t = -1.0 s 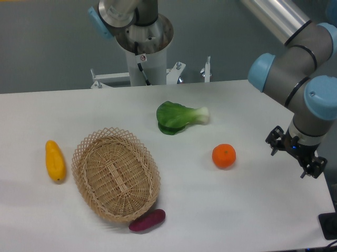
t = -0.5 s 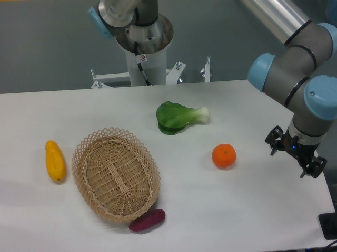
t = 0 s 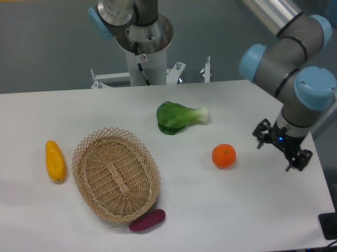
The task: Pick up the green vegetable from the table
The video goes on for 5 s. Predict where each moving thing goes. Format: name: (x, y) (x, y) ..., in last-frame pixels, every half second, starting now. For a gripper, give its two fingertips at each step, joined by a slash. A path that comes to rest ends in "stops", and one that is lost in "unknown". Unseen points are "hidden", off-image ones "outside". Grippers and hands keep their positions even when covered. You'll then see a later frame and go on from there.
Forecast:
green bok choy: (181, 118) (181, 118) (181, 118) (181, 118) (181, 118) (181, 118) (183, 121) (185, 124) (191, 127) (206, 135) (230, 153)
gripper: (288, 168)/(262, 148) (258, 151)/(235, 131) (224, 134)/(209, 111) (208, 125)/(195, 103) (204, 125)/(192, 104) (201, 124)/(189, 104) (199, 126)/(187, 105) (196, 121)/(193, 116) (204, 121)/(201, 117) (222, 125)/(218, 121) (247, 143)/(242, 138)

